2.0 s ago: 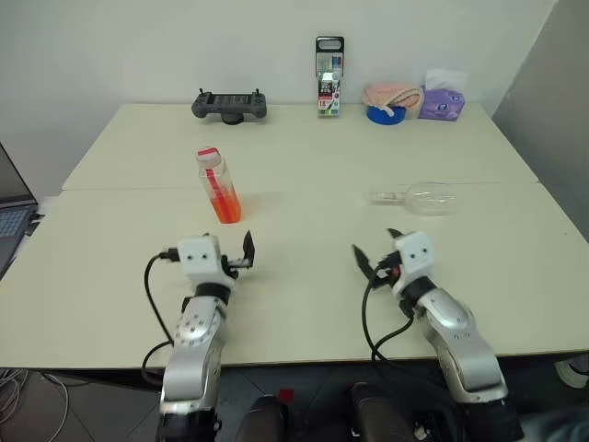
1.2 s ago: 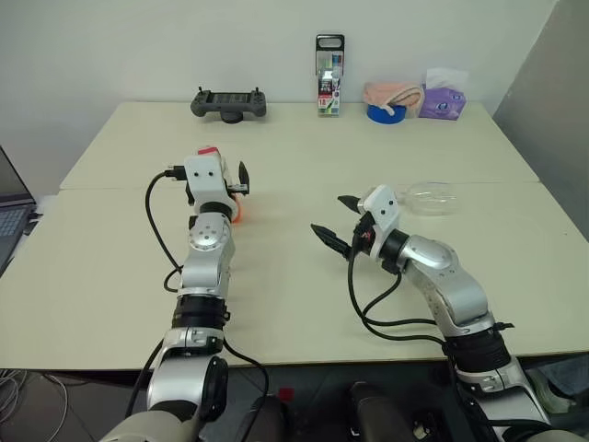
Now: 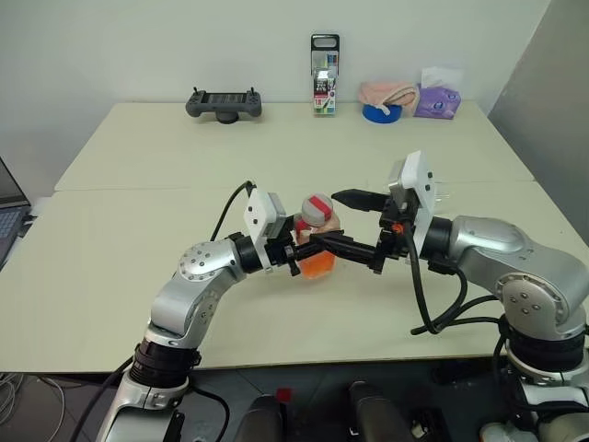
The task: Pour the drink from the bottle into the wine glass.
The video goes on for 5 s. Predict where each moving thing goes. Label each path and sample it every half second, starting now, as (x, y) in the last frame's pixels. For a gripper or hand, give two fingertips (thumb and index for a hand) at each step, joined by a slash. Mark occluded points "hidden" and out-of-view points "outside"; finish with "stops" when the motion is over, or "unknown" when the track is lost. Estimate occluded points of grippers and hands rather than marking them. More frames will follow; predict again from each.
clear bottle of orange drink: (317, 239) (325, 246) (351, 271) (323, 247) (322, 239) (322, 239) (323, 242) (332, 260) (324, 245) (321, 237) (323, 237)
bottle cap with red stripe: (317, 208) (328, 215) (357, 244) (327, 216) (326, 210) (325, 209) (327, 213) (339, 232) (328, 216) (325, 208) (327, 209)
left gripper: (329, 216)/(344, 231) (335, 225)/(349, 242) (370, 242)/(381, 277) (338, 220)/(351, 242) (333, 215)/(346, 237) (332, 215)/(345, 236) (334, 218)/(347, 240) (351, 236)/(361, 261) (337, 221)/(350, 244) (330, 214)/(345, 234) (332, 214)/(346, 235)
right gripper: (310, 237)/(331, 195) (305, 219)/(319, 197) (341, 262)/(334, 230) (340, 239)/(336, 200) (312, 214)/(334, 186) (310, 218)/(333, 194) (313, 223)/(328, 201) (335, 248)/(333, 218) (320, 234)/(335, 195) (312, 213)/(344, 182) (311, 213)/(342, 190)

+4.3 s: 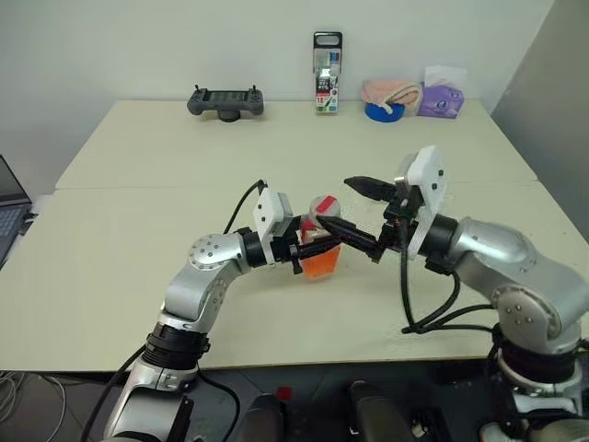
clear bottle of orange drink: (321, 239) (320, 234) (327, 243) (334, 251) (320, 238) (320, 234) stops
bottle cap with red stripe: (325, 209) (324, 205) (332, 214) (340, 223) (324, 209) (323, 204) stops
left gripper: (332, 215)/(346, 237) (328, 211)/(342, 231) (338, 219)/(352, 241) (348, 227)/(361, 250) (331, 214)/(346, 235) (328, 210)/(345, 230) stops
right gripper: (316, 216)/(343, 180) (306, 207)/(345, 185) (320, 222)/(337, 198) (334, 237)/(329, 210) (330, 234)/(328, 192) (313, 217)/(332, 185) (301, 202)/(339, 180) (294, 196)/(332, 177) (300, 200)/(339, 181) (304, 212)/(342, 191) (302, 213)/(340, 193)
human hand: outside outside outside (555, 391)/(549, 404) (547, 389)/(534, 394) (556, 394)/(538, 398) (559, 397)/(536, 397) (561, 395)/(540, 401) (568, 398)/(552, 404) (561, 393)/(545, 398) (558, 390)/(540, 393)

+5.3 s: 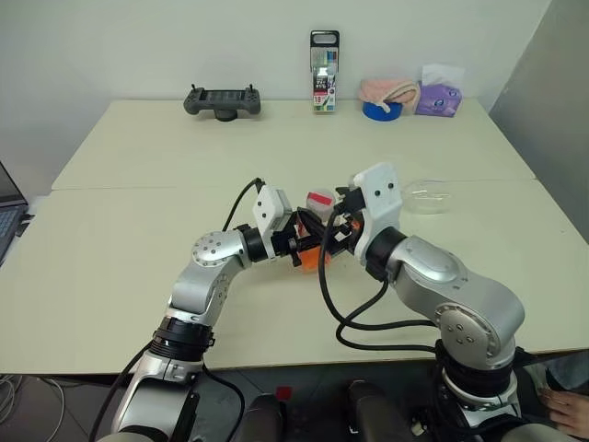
clear bottle of orange drink: (318, 232) (318, 232) (317, 232) (315, 232) (314, 232) (312, 231) (312, 228) (312, 228) (298, 222) (281, 214) (200, 194)
bottle cap with red stripe: (321, 203) (321, 203) (321, 203) (321, 203) (322, 203) (324, 203) (330, 203) (329, 203) hidden hidden (311, 415)
left gripper: (326, 207)/(343, 227) (326, 207)/(343, 227) (325, 207)/(343, 227) (323, 207)/(341, 227) (321, 205)/(339, 226) (319, 204)/(338, 226) (318, 202)/(338, 226) (317, 203)/(337, 227) (301, 196)/(322, 215) (281, 187)/(304, 201) (183, 169)/(213, 171)
right gripper: (296, 207)/(335, 189) (294, 194)/(333, 179) (300, 202)/(337, 183) (303, 203)/(341, 185) (304, 202)/(335, 187) (307, 201)/(328, 190) (316, 201)/(336, 189) (314, 203)/(334, 189) (310, 203)/(338, 185) (306, 204)/(342, 180) (277, 240)/(304, 203)
human hand: (559, 389)/(539, 391) (561, 389)/(546, 394) (560, 389)/(543, 394) (548, 389)/(534, 396) (545, 390)/(533, 397) (553, 391)/(537, 397) (564, 391)/(549, 395) (563, 389)/(549, 393) (565, 388)/(551, 394) (568, 387)/(553, 394) (570, 392)/(558, 399)

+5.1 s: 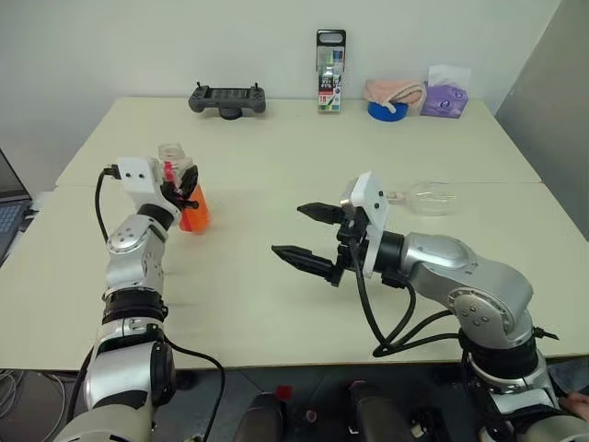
clear bottle of orange drink: (184, 190) (184, 195) (181, 201) (176, 203) (169, 206) (163, 208) (158, 209) (159, 207) (164, 205) stops
clear wine glass: (415, 198) (413, 197) (411, 197) (408, 196) (403, 195) (394, 188) (383, 179) (316, 186) (273, 199) (290, 202) (292, 201)
left gripper: (163, 166)/(195, 165) (160, 175)/(203, 176) (158, 191)/(206, 196) (175, 238)/(215, 246) (237, 250)/(269, 270) (270, 237)/(298, 263) (265, 231)/(293, 256) (237, 239)/(267, 265) (209, 251)/(241, 277) (198, 252)/(231, 276) (178, 238)/(216, 254)
right gripper: (271, 247)/(296, 208) (275, 235)/(301, 196) (295, 223)/(324, 192) (338, 210)/(355, 203) (377, 190)/(380, 209) (379, 179)/(383, 198) (363, 178)/(374, 182) (305, 199)/(314, 202) (270, 219)/(280, 215) (282, 228)/(295, 220) (290, 243)/(309, 220)
human hand: (571, 393)/(559, 401) (571, 395)/(558, 398) (572, 397)/(560, 403) outside outside outside (313, 419)/(318, 406) (308, 425)/(315, 415) (307, 436)/(314, 427) outside outside

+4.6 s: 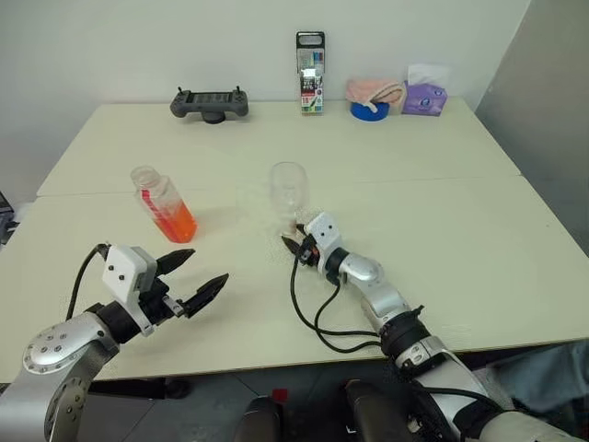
clear bottle of orange drink: (165, 205) (169, 204) (170, 203) (172, 203) (176, 203) (209, 182) (242, 162) (258, 152) (260, 147) (260, 140) (259, 133)
left gripper: (196, 250)/(229, 274) (173, 235)/(212, 250) (164, 215)/(206, 225) (160, 194)/(203, 201) (161, 178)/(195, 180) (209, 160)/(234, 171) (256, 143)/(273, 162) (283, 132)/(288, 155) (288, 129)/(286, 151) (288, 125)/(282, 147) (289, 120)/(278, 144)
right gripper: (282, 236)/(296, 225) (292, 245)/(312, 219) (313, 239)/(330, 205) (336, 230)/(349, 188) (353, 224)/(364, 177) (356, 237)/(373, 195) (358, 250)/(382, 214) (357, 253)/(385, 220) (357, 240)/(387, 208) (360, 230)/(391, 198) (361, 229)/(392, 197)

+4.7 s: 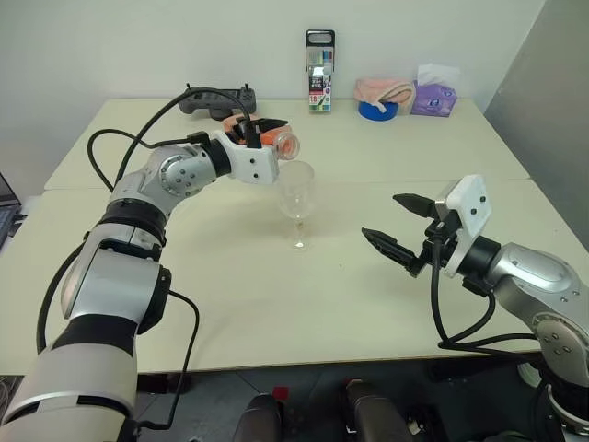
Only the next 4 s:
clear bottle of orange drink: (260, 136) (258, 131) (257, 125) (256, 123) (253, 132) (249, 141) (190, 164) (184, 192) (181, 199)
left gripper: (289, 122)/(280, 146) (288, 119)/(277, 143) (288, 115)/(275, 140) (286, 113)/(275, 139) (275, 117)/(278, 140) (264, 121)/(281, 142) (173, 142)/(206, 144) (163, 168)/(195, 168) (149, 178)/(197, 178)
right gripper: (361, 228)/(392, 196) (360, 229)/(391, 197) (360, 229)/(391, 198) (359, 226)/(389, 194) (352, 215)/(383, 181) (346, 205)/(377, 168) (323, 209)/(349, 166) (316, 226)/(336, 178) (318, 224)/(339, 178)

